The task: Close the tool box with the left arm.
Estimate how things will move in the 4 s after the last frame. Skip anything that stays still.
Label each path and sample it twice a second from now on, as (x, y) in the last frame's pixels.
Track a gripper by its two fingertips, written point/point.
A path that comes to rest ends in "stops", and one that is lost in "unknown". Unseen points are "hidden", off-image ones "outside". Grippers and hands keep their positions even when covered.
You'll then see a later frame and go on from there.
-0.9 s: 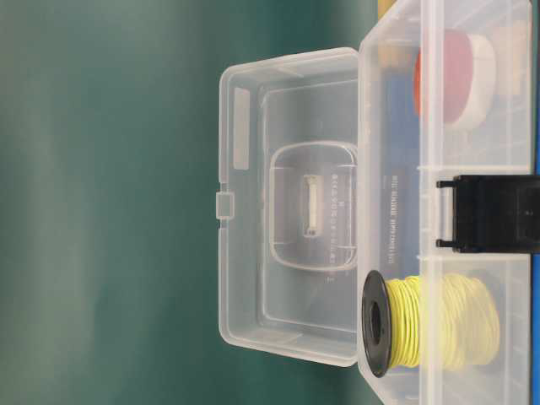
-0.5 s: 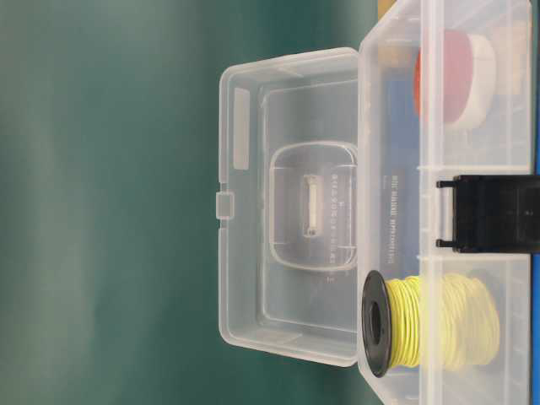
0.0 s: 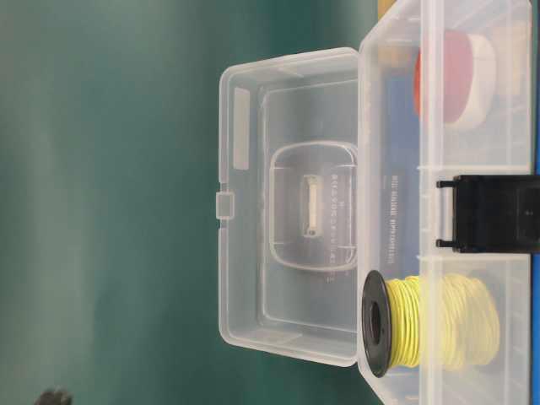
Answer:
translucent tool box lid: (289, 207) (289, 207) (289, 207) (293, 206) (318, 205) (344, 203) (365, 202) stops
black robot gripper: (69, 395)/(65, 391) (171, 294)/(167, 290) (230, 265)/(225, 260) (245, 272)/(237, 264) (237, 312)/(222, 286) (228, 351)/(206, 308) (221, 384)/(193, 326) outside outside

